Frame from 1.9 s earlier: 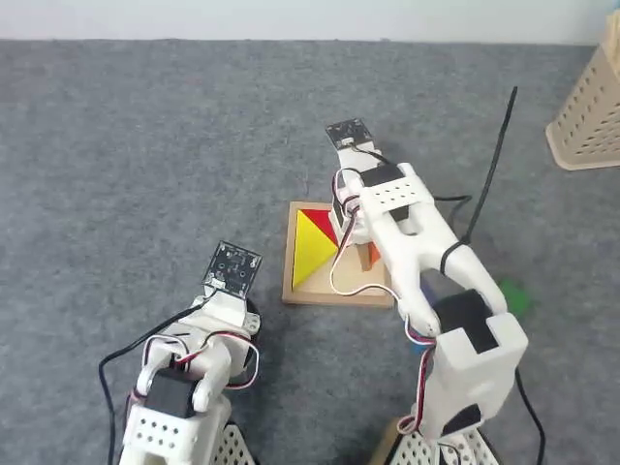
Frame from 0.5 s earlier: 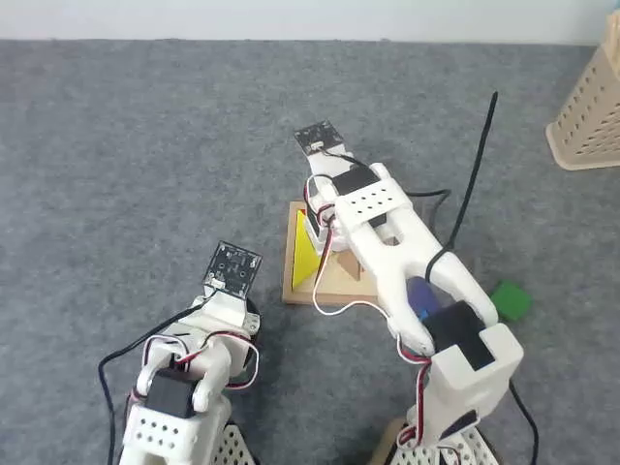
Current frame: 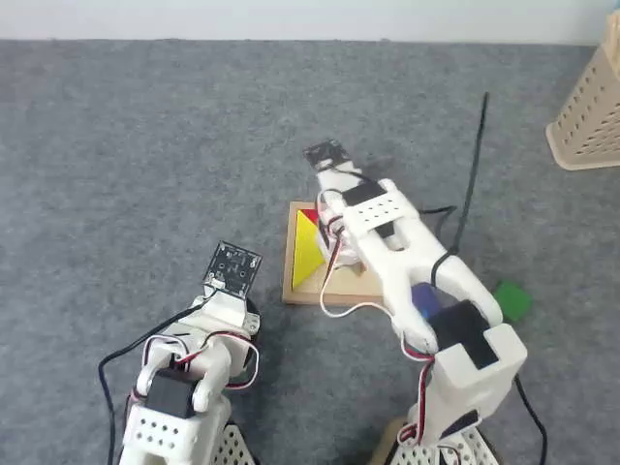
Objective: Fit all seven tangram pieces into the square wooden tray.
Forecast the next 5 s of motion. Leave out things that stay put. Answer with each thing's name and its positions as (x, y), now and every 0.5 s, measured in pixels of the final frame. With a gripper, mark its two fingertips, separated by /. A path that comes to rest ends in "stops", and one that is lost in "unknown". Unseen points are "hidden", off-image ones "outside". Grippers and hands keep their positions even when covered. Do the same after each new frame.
green square: (511, 300) (511, 300) (511, 300) (511, 300) (511, 300) (511, 297) (498, 279) (452, 254) (372, 260) hidden hidden
right gripper: (345, 253)/(355, 249) (355, 240)/(364, 237) (444, 270)/(456, 270) (499, 290)/(516, 294) (500, 292)/(523, 300) (502, 289)/(522, 296) (493, 274)/(505, 277) (446, 249)/(458, 249) (362, 256)/(373, 252) (352, 261)/(362, 256) (342, 266)/(352, 260)

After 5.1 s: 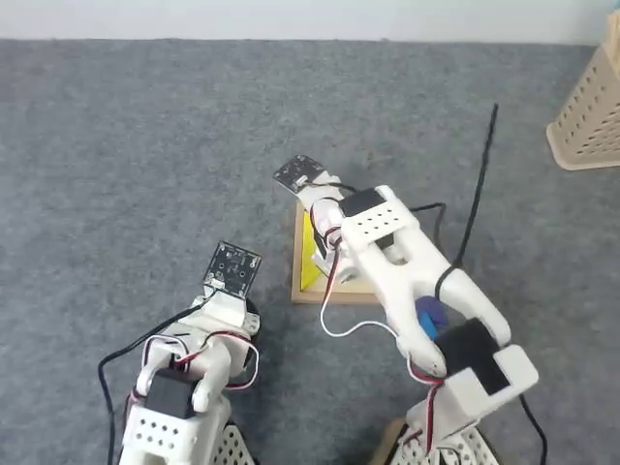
right gripper: (340, 267)/(350, 261) (341, 270)/(350, 264) (340, 272)/(352, 265) (352, 259)/(364, 253) (370, 245)/(380, 241) (354, 252)/(364, 249) (387, 241)/(397, 238) (406, 274)/(418, 270) (414, 303)/(429, 298) (419, 304)/(438, 300) (423, 304)/(445, 301)

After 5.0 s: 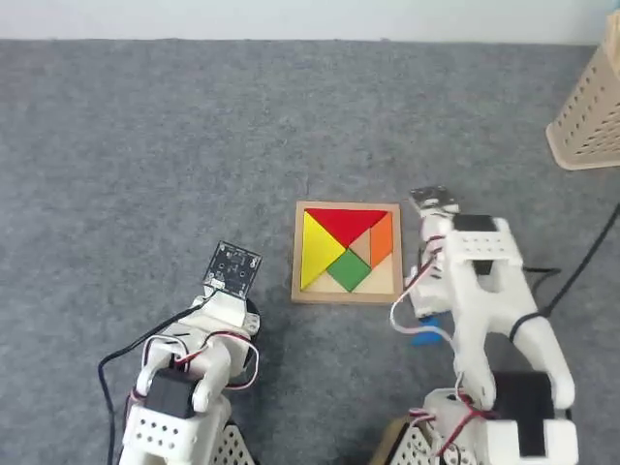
small blue triangle: (426, 331) (426, 331) (425, 319) (413, 294) (364, 270) (332, 284) (327, 286) stops
right gripper: (423, 304)/(445, 301) (420, 320)/(435, 317) (418, 314)/(430, 311) (406, 289)/(416, 285) (355, 268)/(363, 261) (325, 285)/(328, 275) (322, 289)/(325, 279) (322, 290)/(325, 278) (328, 268)/(333, 255) (371, 265)/(381, 256) (406, 263)/(422, 259)

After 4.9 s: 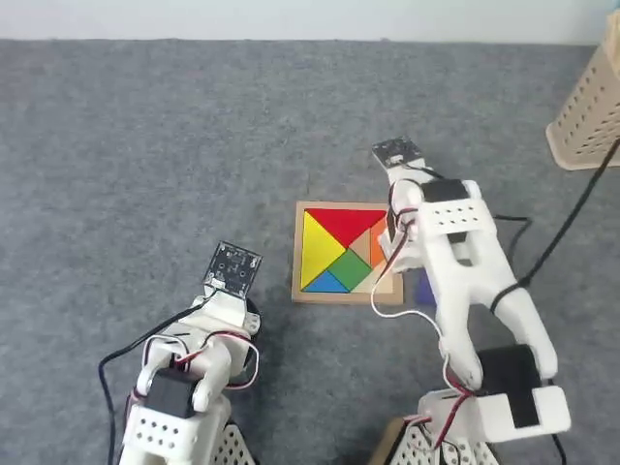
purple triangle: (430, 293) (430, 293) (430, 293) (430, 293) (431, 292) (431, 291) (432, 290) (423, 274) (414, 258) (372, 264) (365, 268)
right gripper: (405, 262)/(419, 258) (411, 267)/(430, 263) (413, 272)/(435, 267) (413, 274)/(435, 269) (415, 277)/(435, 272) (418, 281)/(436, 276) (421, 286)/(436, 280) (415, 269)/(428, 266) (408, 252)/(419, 253) (367, 256)/(379, 258) (353, 256)/(372, 260)

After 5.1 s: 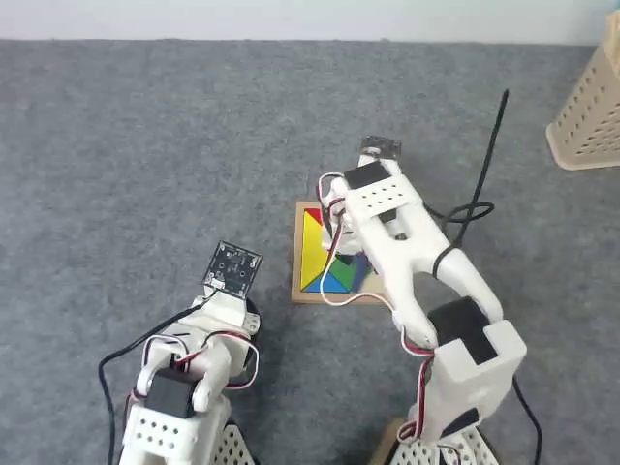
purple triangle: (363, 269) (382, 272) (381, 274) (379, 276) stops
right gripper: (351, 256)/(370, 261) (393, 224)/(411, 224) (387, 250)/(396, 248) (384, 261)/(393, 259) (380, 262)/(388, 259) (390, 264)/(398, 262) (389, 265)/(397, 264) (387, 264)/(394, 263) (380, 264)/(387, 262) (384, 265)/(391, 264) (391, 271)/(399, 269)

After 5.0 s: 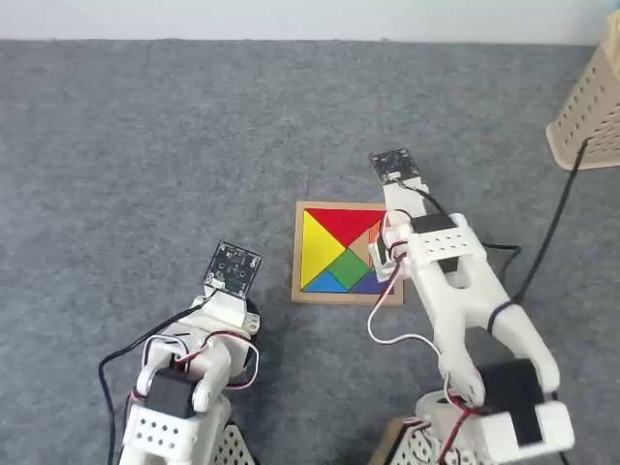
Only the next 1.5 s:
right gripper: (391, 271)/(399, 269) (428, 289)/(436, 288) (465, 306)/(473, 306) (494, 320)/(503, 321)

